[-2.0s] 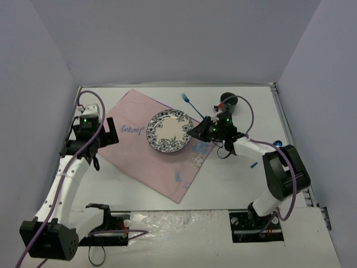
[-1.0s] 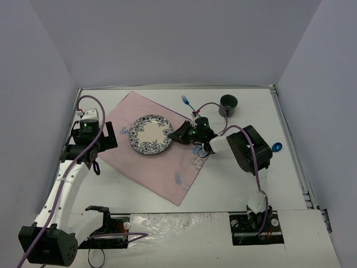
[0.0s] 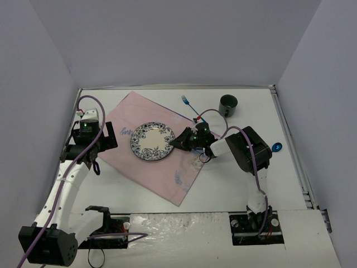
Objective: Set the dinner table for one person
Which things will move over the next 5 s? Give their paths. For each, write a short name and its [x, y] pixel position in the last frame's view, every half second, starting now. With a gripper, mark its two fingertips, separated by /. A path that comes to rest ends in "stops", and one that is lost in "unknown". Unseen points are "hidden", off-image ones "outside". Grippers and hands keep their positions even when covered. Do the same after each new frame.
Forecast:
dark green mug: [228, 106] [228, 106] [228, 106] [228, 106] [228, 106] [227, 106] [227, 111] [205, 122] [197, 127] [199, 133] [200, 134]
robot's right gripper: [170, 144]/[171, 145] [169, 141]/[177, 146] [198, 124]/[211, 126] [222, 113]/[234, 115] [223, 113]/[231, 114] [226, 113]/[229, 113] [229, 119]/[232, 119] [208, 129]/[211, 129] [200, 135]/[203, 134] [201, 140]/[204, 139] [201, 141]/[204, 141]

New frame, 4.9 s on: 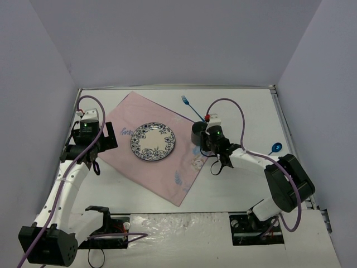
blue spoon: [266, 156] [266, 156] [266, 156] [266, 156] [266, 156] [266, 156] [266, 156] [267, 155] [250, 143] [215, 138] [191, 148]
robot's right gripper: [201, 141]/[204, 141] [202, 143]/[205, 142] [205, 144]/[207, 143] [206, 144]/[209, 143] [204, 134]/[220, 134] [262, 138]/[275, 148] [270, 153]/[277, 160] [272, 152]/[272, 153] [253, 137]/[254, 137] [216, 127]/[218, 128] [189, 142]/[190, 142]

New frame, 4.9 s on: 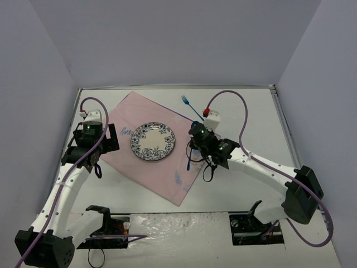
blue spoon: [193, 145] [185, 159] [179, 161] [177, 165] [177, 167] [178, 168] stops
robot's right gripper: [192, 138]/[194, 138] [185, 151]/[186, 151] [180, 155]/[181, 155] [178, 158]/[179, 159] [179, 161]/[180, 162] [180, 162]/[182, 162] [184, 163]/[185, 163] [182, 161]/[186, 163] [183, 155]/[191, 158] [206, 109]/[218, 110] [197, 104]/[205, 100]

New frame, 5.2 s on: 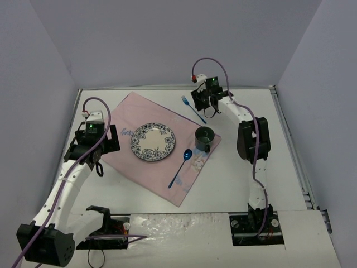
blue fork: [194, 109] [194, 109] [198, 109] [205, 111] [228, 121] [236, 132] [223, 131] [206, 130] [195, 131] [191, 132] [188, 132]
robot's left gripper: [91, 148]/[113, 144] [91, 148]/[113, 144] [91, 148]/[113, 144] [90, 148]/[113, 144] [91, 148]/[114, 144] [92, 148]/[114, 144] [95, 147]/[117, 143] [129, 134]/[149, 131] [171, 124]/[189, 122] [176, 118]/[190, 116] [177, 119]/[187, 118]
robot's right gripper: [195, 107]/[202, 103] [195, 113]/[200, 110] [197, 111]/[198, 110] [210, 114]/[211, 113] [229, 127]/[230, 127] [233, 134]/[234, 134] [222, 132]/[223, 133] [205, 134]/[206, 134] [195, 135]/[197, 135] [189, 136]/[190, 136] [188, 137]/[190, 136]

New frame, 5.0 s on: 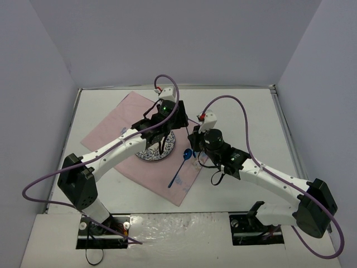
blue fork: [188, 132] [187, 132] [187, 132] [184, 132] [179, 131] [161, 132] [130, 137] [121, 135] [120, 136] [119, 134] [118, 135]
robot's left gripper: [177, 119]/[187, 117] [179, 116]/[186, 116] [180, 116]/[184, 116] [178, 116]/[179, 116] [172, 114]/[173, 114] [154, 114]/[154, 114] [132, 120]/[132, 120] [126, 122]/[126, 122] stops
robot's right gripper: [188, 137]/[190, 136] [188, 137]/[189, 137] [188, 137]/[189, 136] [187, 137]/[188, 137] [182, 138]/[187, 136] [176, 140]/[194, 134] [180, 143]/[199, 136] [182, 144]/[201, 138] [181, 145]/[199, 140] stops

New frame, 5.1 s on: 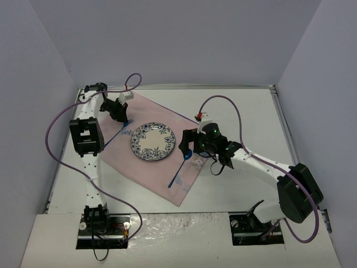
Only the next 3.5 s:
robot's left gripper: [128, 123]/[129, 123] [128, 119]/[129, 119] [126, 117]/[128, 120] [120, 109]/[124, 112] [105, 102]/[122, 107] [71, 124]/[98, 122] [61, 151]/[88, 144] [61, 158]/[87, 149]
robot's right gripper: [180, 146]/[197, 142] [179, 146]/[197, 142] [178, 146]/[196, 142] [178, 145]/[195, 141] [191, 134]/[210, 130] [226, 127]/[251, 126] [251, 130]/[278, 133] [257, 134]/[284, 140]

